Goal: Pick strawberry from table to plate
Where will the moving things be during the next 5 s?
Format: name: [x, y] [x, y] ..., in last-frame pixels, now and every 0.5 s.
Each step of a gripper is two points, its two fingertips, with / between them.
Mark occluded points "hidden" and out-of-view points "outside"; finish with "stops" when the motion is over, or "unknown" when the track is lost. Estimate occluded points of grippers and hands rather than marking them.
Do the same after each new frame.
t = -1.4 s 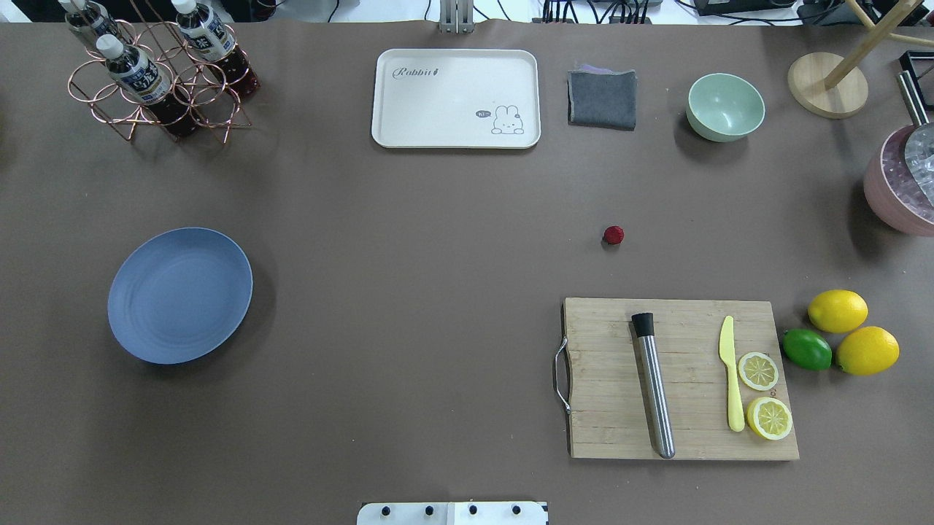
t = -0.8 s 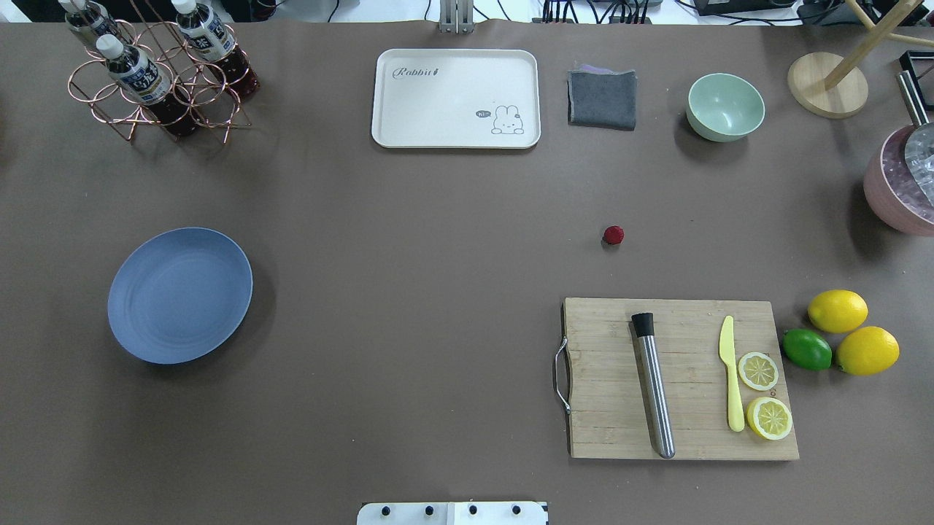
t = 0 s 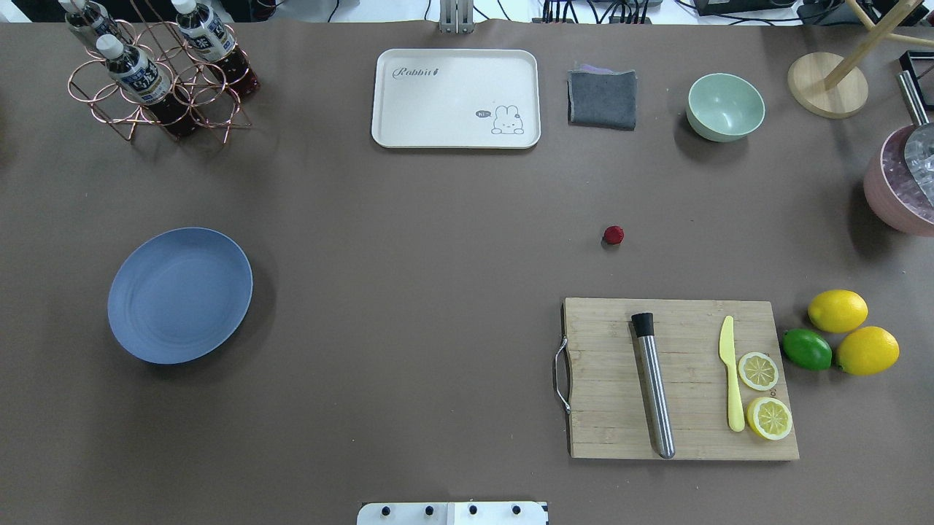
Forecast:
blue plate: [180, 295] [180, 295] [180, 295] [180, 295] [180, 295] [180, 295] [180, 295] [180, 295] [180, 295] [205, 288] [257, 274]
robot's left gripper: outside outside outside outside outside outside outside [2, 200]/[46, 214] [85, 263]/[125, 272] [108, 281]/[132, 287] [137, 292]/[139, 292]
robot's right gripper: outside outside outside outside outside outside outside outside [902, 162]/outside [872, 165]/[929, 173] [870, 164]/[927, 172]

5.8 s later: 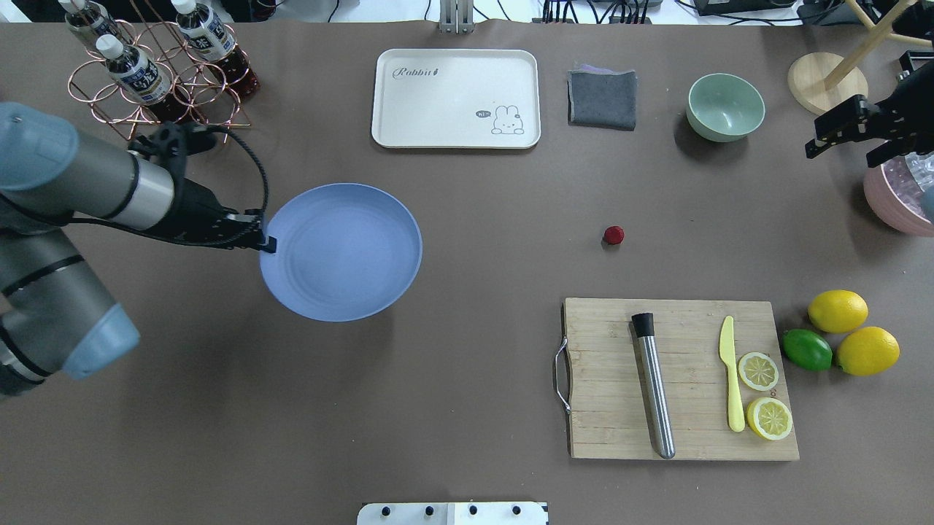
blue plate: [340, 252] [442, 294] [455, 306] stops
red strawberry: [613, 235] [613, 235] [613, 235] [613, 235] [613, 235] [614, 235] [615, 236] [592, 222] [553, 228] [495, 280] hidden
robot's left gripper: [272, 247]/[275, 247] [379, 293]/[382, 292] [389, 304]/[392, 304] [381, 301]/[392, 299] [356, 288]/[404, 283] [340, 279]/[390, 276] [318, 254]/[368, 256] [283, 214]/[333, 221] [252, 183]/[302, 192] [193, 150]/[243, 163] [152, 137]/[201, 146]
robot's right gripper: [802, 156]/[858, 164] [725, 170]/[781, 179] [669, 189]/[724, 200] [624, 212]/[678, 223] [599, 222]/[651, 230] [599, 229]/[646, 236] [604, 231]/[627, 234] [599, 213]/[610, 215] [547, 216]/[558, 219] [480, 278]/[491, 281] [454, 318]/[465, 320]

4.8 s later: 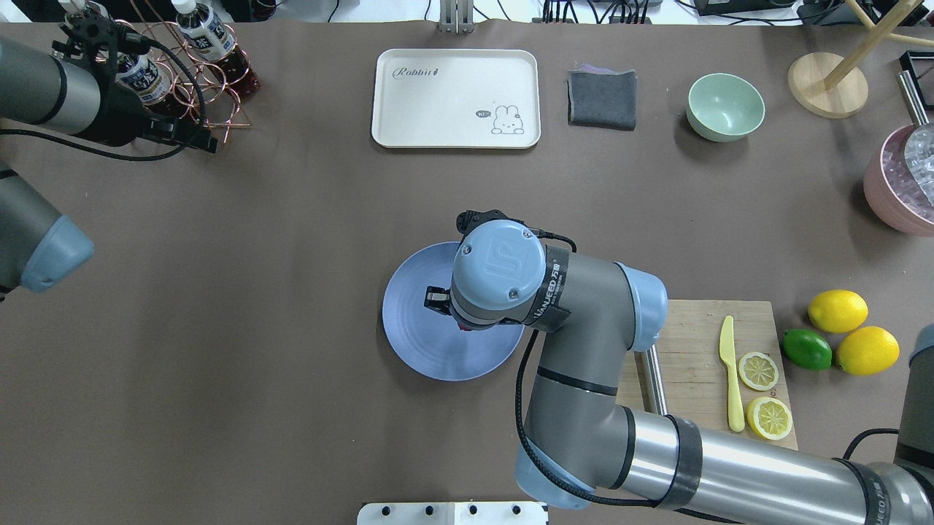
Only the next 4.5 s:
red strawberry: [467, 321] hidden hidden [448, 319] stops
robot's left gripper: [164, 137]/[214, 147] [140, 143]/[190, 150] [138, 146]/[188, 153] [136, 144]/[186, 151] [105, 134]/[155, 143] outside/[17, 133] outside outside outside outside
robot's right gripper: [460, 313]/[471, 315] [450, 317]/[460, 318] [451, 314]/[462, 316] [429, 304]/[474, 312] [457, 245]/[517, 258] [667, 183]/[732, 184] [903, 173]/outside outside outside outside

